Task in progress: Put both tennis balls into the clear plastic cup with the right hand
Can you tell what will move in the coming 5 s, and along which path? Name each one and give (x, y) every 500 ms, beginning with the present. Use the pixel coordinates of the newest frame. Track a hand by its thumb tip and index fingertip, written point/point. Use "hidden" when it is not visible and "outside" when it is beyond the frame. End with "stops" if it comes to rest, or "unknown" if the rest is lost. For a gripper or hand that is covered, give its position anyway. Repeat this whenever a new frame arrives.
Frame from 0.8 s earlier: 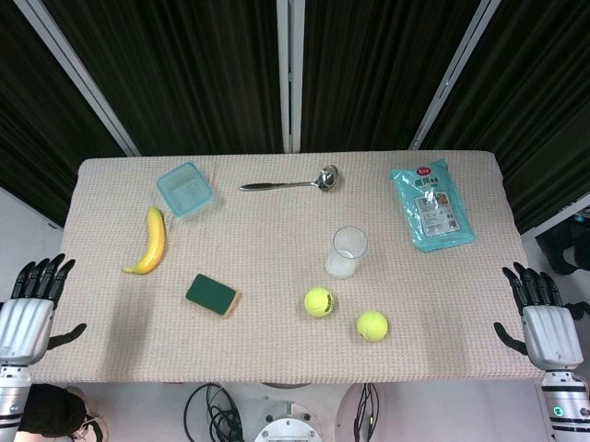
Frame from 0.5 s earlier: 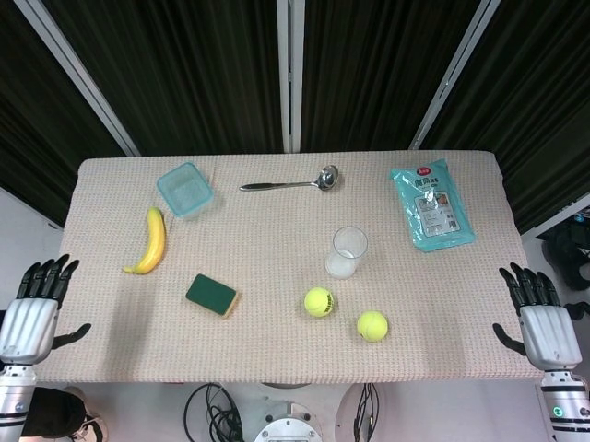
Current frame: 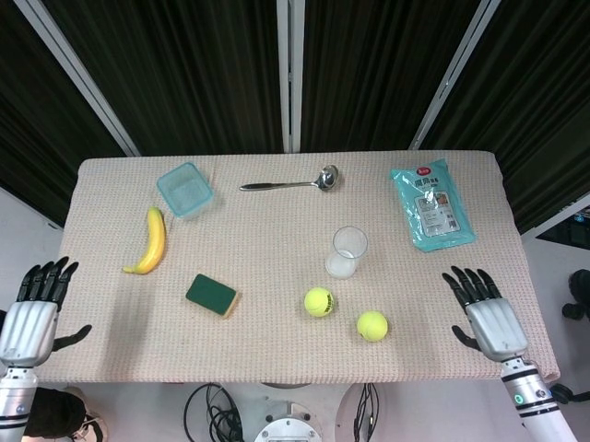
yellow tennis ball: (372, 326) (372, 326) (372, 316) (369, 298) (359, 252) (352, 244) (345, 256) (345, 261) stops
left robot hand: (91, 326)/(77, 262) (88, 328)/(73, 264) (85, 330)/(70, 266) (83, 331)/(68, 267) (82, 331)/(67, 267) (83, 331)/(67, 267) (82, 331)/(66, 266) (76, 331)/(58, 267) (66, 330)/(46, 268) (62, 329)/(41, 267) (61, 329)/(39, 267)
right robot hand: (454, 327)/(442, 274) (392, 342)/(364, 296) (385, 331)/(363, 294) (378, 312)/(359, 280) (367, 266)/(350, 232) (363, 256)/(346, 216) (350, 274)/(322, 229) (327, 307)/(297, 280) (323, 316)/(297, 296) (327, 313)/(304, 292) (320, 312)/(299, 291)

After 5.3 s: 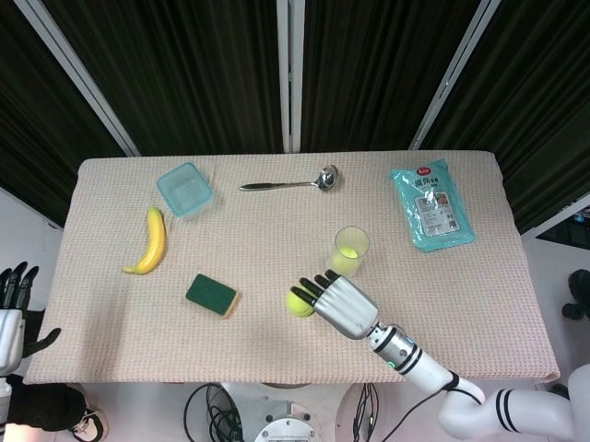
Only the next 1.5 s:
yellow tennis ball with black logo: (301, 301) (331, 254) (356, 236) (350, 246)
right robot hand: (313, 309)/(291, 288) (344, 266)/(326, 239) (371, 248)/(353, 210) (371, 255)/(348, 204)

